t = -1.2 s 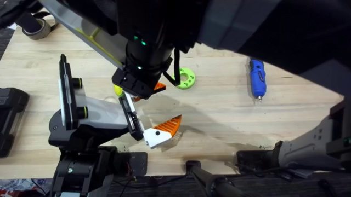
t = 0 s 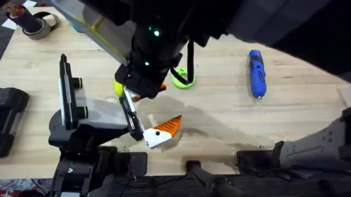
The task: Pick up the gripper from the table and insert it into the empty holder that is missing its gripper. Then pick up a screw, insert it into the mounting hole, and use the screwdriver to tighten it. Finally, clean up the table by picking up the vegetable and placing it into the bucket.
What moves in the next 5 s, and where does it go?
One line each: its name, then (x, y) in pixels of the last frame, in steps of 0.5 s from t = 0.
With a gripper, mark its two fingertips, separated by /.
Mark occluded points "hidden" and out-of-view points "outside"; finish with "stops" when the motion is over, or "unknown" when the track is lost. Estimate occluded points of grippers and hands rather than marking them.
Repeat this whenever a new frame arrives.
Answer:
robot's right gripper: (140, 84)/(140, 84) (140, 85)/(140, 85) (140, 87)/(140, 87) (140, 88)/(140, 88) (142, 89)/(142, 89) (142, 88)/(142, 88) (141, 90)/(141, 90) stops

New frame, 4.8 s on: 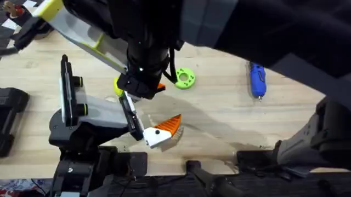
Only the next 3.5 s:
white and orange gripper finger: (144, 90) (144, 90) (145, 89) (145, 89) (145, 89) (145, 89) (145, 89) (152, 102)
robot's left gripper: (167, 89)/(181, 115) (167, 89)/(181, 115) (167, 89)/(181, 116) (167, 89)/(181, 116) (167, 89)/(181, 116) (167, 89)/(181, 116) (167, 89)/(181, 116) (173, 101)/(174, 101)
robot's right gripper: (141, 91)/(141, 91) (141, 91)/(141, 91) (138, 102)/(149, 76) (133, 104)/(146, 69) (142, 84)/(160, 54) (168, 78)/(188, 56) (194, 84)/(212, 59) (196, 90)/(212, 64)

